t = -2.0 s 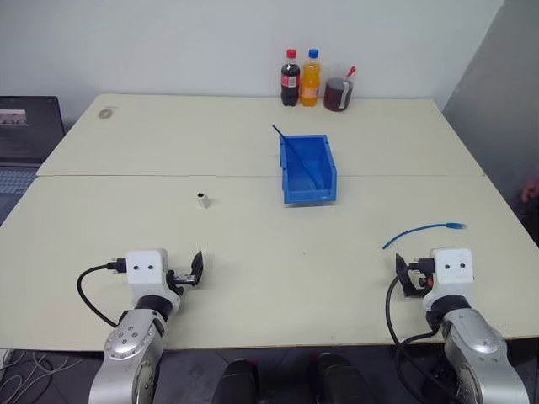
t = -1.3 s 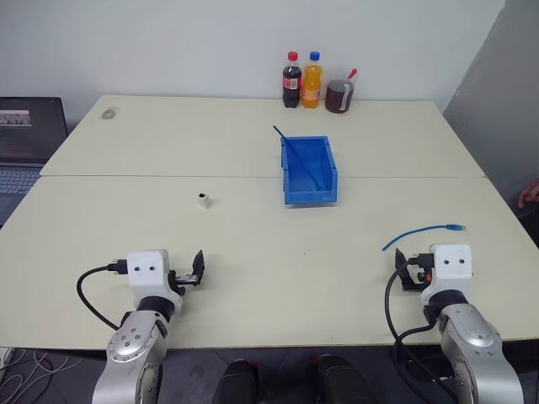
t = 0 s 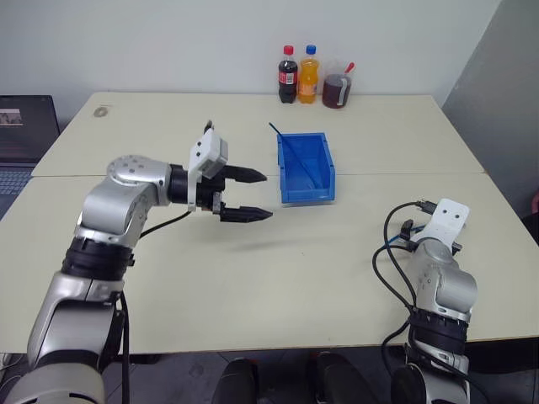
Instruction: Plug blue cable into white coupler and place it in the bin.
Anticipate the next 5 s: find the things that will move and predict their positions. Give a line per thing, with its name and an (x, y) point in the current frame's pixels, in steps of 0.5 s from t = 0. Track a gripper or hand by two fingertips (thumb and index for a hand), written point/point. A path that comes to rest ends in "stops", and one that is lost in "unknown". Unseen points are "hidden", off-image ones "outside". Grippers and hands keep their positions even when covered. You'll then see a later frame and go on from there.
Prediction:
blue ethernet cable: (424, 230) (424, 230) (424, 235) (405, 238) (303, 230) (282, 250) (284, 243) (280, 242) (280, 242) (281, 249) (284, 251)
white coupler: hidden (203, 200) (203, 200) hidden (189, 204) (194, 203) stops
left gripper: (268, 178)/(273, 214) (271, 169)/(273, 206) (273, 166)/(274, 204) (259, 185)/(273, 216) (196, 262)/(232, 274) (174, 299)/(220, 301) (176, 285)/(222, 291) (180, 276)/(223, 283) (175, 281)/(219, 287) (176, 280)/(219, 286) (181, 273)/(223, 284)
right gripper: (410, 221)/(445, 239) (415, 222)/(439, 243) (423, 232)/(429, 239) (404, 231)/(406, 228) (290, 227)/(291, 223) (266, 254)/(266, 250) (274, 257)/(271, 241) (260, 244)/(264, 220) (262, 228)/(264, 223) (265, 241)/(265, 238) (268, 242)/(269, 239)
human hand: (537, 206)/(533, 212) (537, 207)/(535, 212) (537, 207)/(535, 212) (531, 198)/(525, 206) (524, 197)/(516, 206) (531, 201)/(524, 210) (534, 205)/(528, 213) (528, 200)/(522, 209) (531, 201)/(525, 210) stops

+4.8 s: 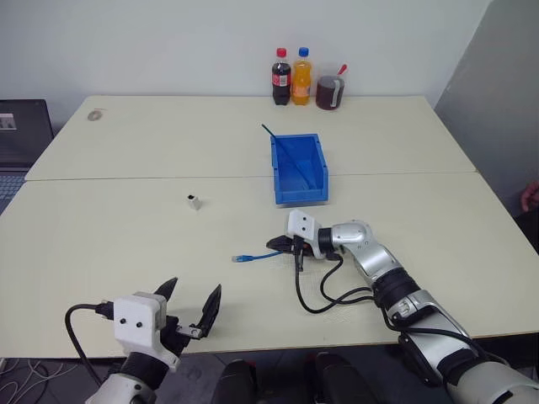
blue ethernet cable: (282, 252) (286, 251) (286, 251) (286, 251) (286, 253) (309, 218) (324, 197) (325, 204) (328, 206) (338, 197) (347, 186)
left gripper: (178, 277)/(221, 284) (185, 268)/(226, 284) (219, 252)/(236, 278) (245, 242)/(244, 272) (243, 254)/(242, 267) (267, 241)/(268, 246) (284, 235)/(286, 238) (284, 243)/(286, 246) (286, 243)/(287, 246) (257, 212)/(266, 216) (168, 216)/(205, 222)
right gripper: (266, 247)/(267, 244) (269, 237)/(270, 233) (296, 248)/(303, 228) (320, 258)/(333, 225) (325, 258)/(340, 227) (306, 259)/(319, 235) (291, 252)/(296, 236) (287, 241)/(289, 232) (287, 238)/(288, 233) (298, 223)/(298, 219) (305, 207)/(306, 205)

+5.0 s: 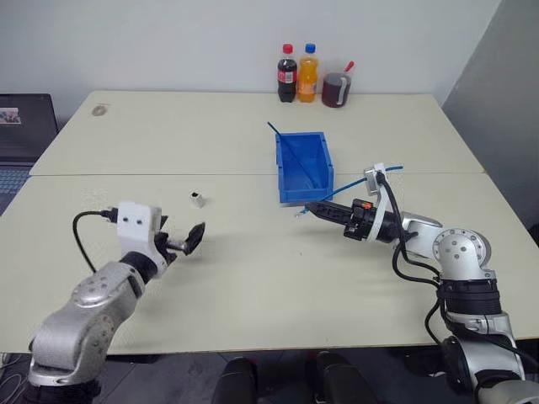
blue ethernet cable: (347, 186) (350, 183) (354, 180) (359, 182) (352, 186) (338, 193) (324, 203) (310, 214) (293, 206) (301, 185) (319, 151)
white coupler: (196, 201) (197, 200) (199, 199) (198, 200) (239, 229) (268, 250) (271, 252) (275, 255) (273, 256) (275, 240) (286, 200)
left gripper: (168, 216)/(205, 222) (178, 206)/(209, 215) (189, 196)/(213, 207) (195, 195)/(210, 204) (240, 225)/(248, 236) (270, 245)/(276, 260) (273, 248)/(279, 263) (276, 250)/(281, 266) (275, 251)/(280, 266) (265, 233)/(275, 255) (249, 202)/(271, 227)
right gripper: (305, 207)/(306, 205) (307, 204)/(308, 201) (309, 201)/(310, 198) (313, 201)/(315, 199) (308, 215)/(310, 212) (297, 230)/(298, 225) (288, 240)/(288, 234) (278, 251)/(277, 243) (273, 251)/(271, 244) (276, 228)/(276, 223) (290, 176)/(291, 172)

